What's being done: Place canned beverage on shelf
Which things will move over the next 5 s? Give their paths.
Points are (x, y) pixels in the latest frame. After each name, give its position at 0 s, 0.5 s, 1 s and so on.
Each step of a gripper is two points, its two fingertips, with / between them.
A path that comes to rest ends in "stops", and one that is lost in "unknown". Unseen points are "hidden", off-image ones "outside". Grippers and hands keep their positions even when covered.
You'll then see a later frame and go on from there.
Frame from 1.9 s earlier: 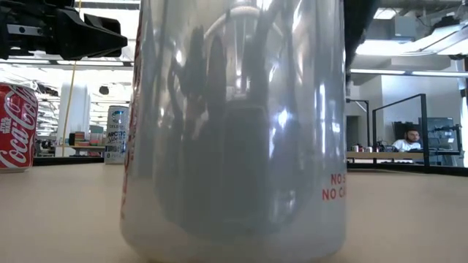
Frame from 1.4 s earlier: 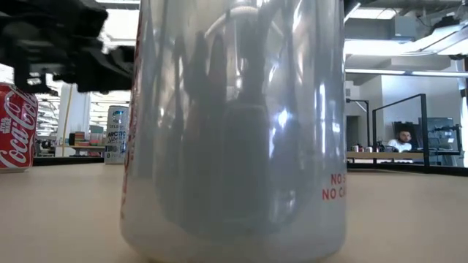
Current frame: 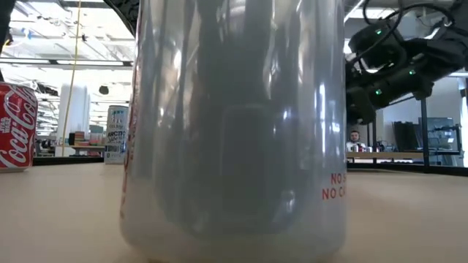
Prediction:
robot's left gripper: (212, 139)/(212, 139) (224, 138)/(224, 138) (231, 138)/(231, 138) (232, 138)/(232, 138) (236, 132)/(236, 132) (238, 129)/(238, 129) (241, 123)/(241, 123) (242, 123)/(242, 123) (239, 128)/(239, 128) (240, 125)/(240, 125) (241, 124)/(241, 124)
robot's right gripper: (293, 139)/(293, 139) (298, 150)/(298, 150) (307, 158)/(307, 158) (315, 140)/(315, 140) (313, 112)/(315, 115) (317, 109)/(335, 123) (283, 138)/(315, 156) (268, 174)/(301, 184) (277, 129)/(298, 136) (297, 97)/(319, 102) (287, 116)/(316, 115)

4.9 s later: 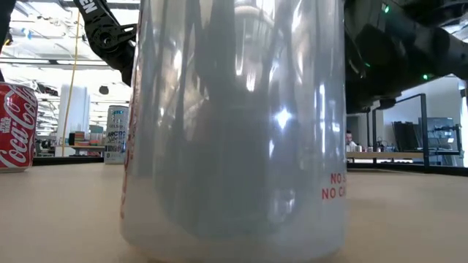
robot's right gripper: (290, 116)/(315, 115) (277, 102)/(309, 99) (268, 51)/(283, 63) (309, 70)/(300, 83) (294, 71)/(310, 94) (301, 100)/(320, 110) (314, 108)/(328, 111) (312, 80)/(296, 90) (323, 97)/(285, 98) (321, 96)/(286, 98) (332, 82)/(306, 88)

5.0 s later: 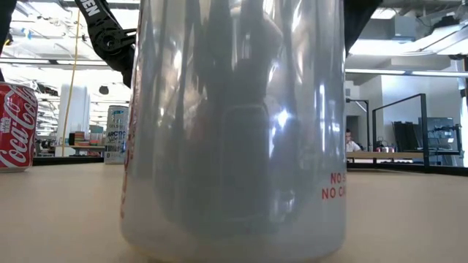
robot's right gripper: (332, 82)/(306, 88) (337, 67)/(352, 83) (283, 53)/(318, 75) (284, 63)/(319, 80) (280, 72)/(315, 88) (280, 92)/(313, 104) (300, 91)/(307, 102) (336, 88)/(296, 96) (336, 90)/(287, 92) (318, 86)/(264, 89) (310, 78)/(273, 92)

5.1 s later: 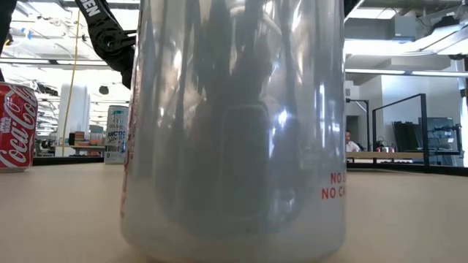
robot's right gripper: (304, 78)/(275, 94) (264, 72)/(281, 99) (283, 88)/(311, 104) (286, 89)/(323, 102) (285, 85)/(323, 101) (293, 87)/(318, 99) (324, 70)/(328, 79) (322, 93)/(316, 97) (323, 99)/(319, 104) (319, 99)/(313, 104) (315, 99)/(309, 103)

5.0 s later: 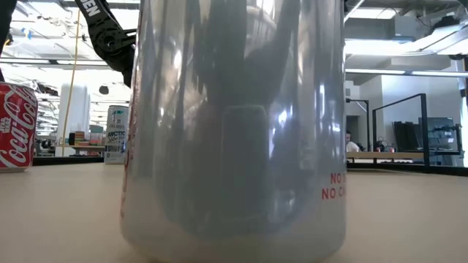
robot's right gripper: (315, 99)/(309, 103) (316, 102)/(309, 102) (321, 99)/(316, 98) (338, 105)/(340, 106) (327, 140)/(328, 140) (318, 140)/(318, 140) (318, 140)/(318, 140) (306, 133)/(306, 133) (297, 128)/(297, 128) (294, 136)/(294, 136) (295, 132)/(296, 132)

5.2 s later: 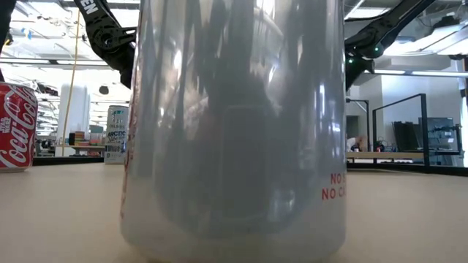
white Celsius Arctic can: (117, 135) (117, 135) (117, 135) (117, 135) (117, 135) (117, 135) (119, 135) (127, 133) hidden hidden hidden
robot's left gripper: (236, 130)/(236, 130) (207, 89)/(207, 89) (144, 91)/(144, 91) (125, 89)/(134, 88) (117, 102)/(139, 101) (116, 115)/(138, 116) (114, 118)/(132, 119) (134, 113)/(148, 110) (183, 82)/(197, 70) (271, 49)/(285, 33) (289, 82)/(302, 73)
robot's right gripper: (296, 133)/(296, 133) (298, 117)/(298, 117) (296, 95)/(295, 95) (303, 71)/(302, 71) (309, 73)/(308, 73) (309, 74)/(308, 74) (310, 75)/(309, 75) (315, 83)/(315, 83) (348, 81)/(347, 81) (355, 80)/(354, 80) (350, 92)/(349, 92)

